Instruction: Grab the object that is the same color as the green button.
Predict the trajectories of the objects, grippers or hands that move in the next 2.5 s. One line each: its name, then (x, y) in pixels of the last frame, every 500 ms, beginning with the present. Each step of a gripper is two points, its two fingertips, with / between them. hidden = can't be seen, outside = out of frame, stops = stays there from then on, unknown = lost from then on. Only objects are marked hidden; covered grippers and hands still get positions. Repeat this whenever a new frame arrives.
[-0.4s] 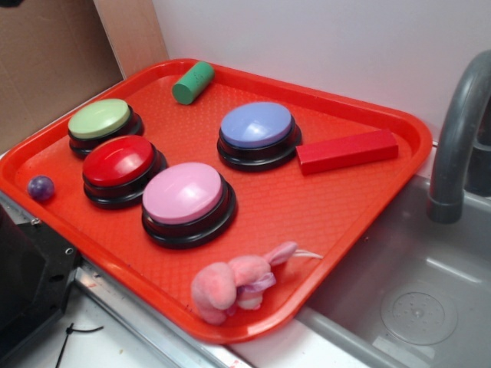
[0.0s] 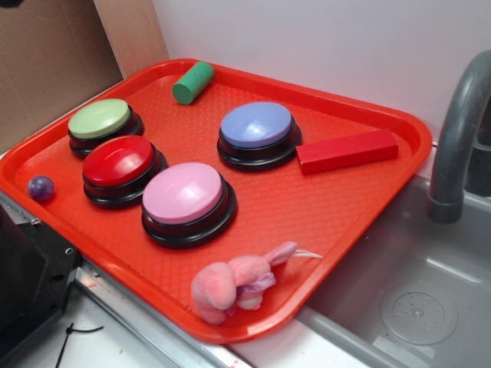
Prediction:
robot's right gripper: outside/(8, 11) (32, 5)/(80, 20) (96, 41)/(148, 53) (134, 63)/(182, 71) (158, 82)/(201, 90) (164, 95)/(196, 100)

